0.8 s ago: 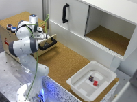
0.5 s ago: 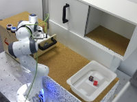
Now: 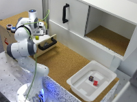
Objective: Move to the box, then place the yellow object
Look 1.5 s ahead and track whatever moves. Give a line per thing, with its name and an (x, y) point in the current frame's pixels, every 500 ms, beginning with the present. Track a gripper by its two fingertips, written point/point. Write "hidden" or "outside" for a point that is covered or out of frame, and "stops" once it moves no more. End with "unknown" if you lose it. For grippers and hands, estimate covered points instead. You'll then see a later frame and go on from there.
yellow cube: (37, 38) (49, 36) (60, 44) (71, 52)
gripper: (39, 36)/(36, 36) (50, 34)/(47, 33) (60, 38)/(57, 37) (71, 48)/(69, 47)

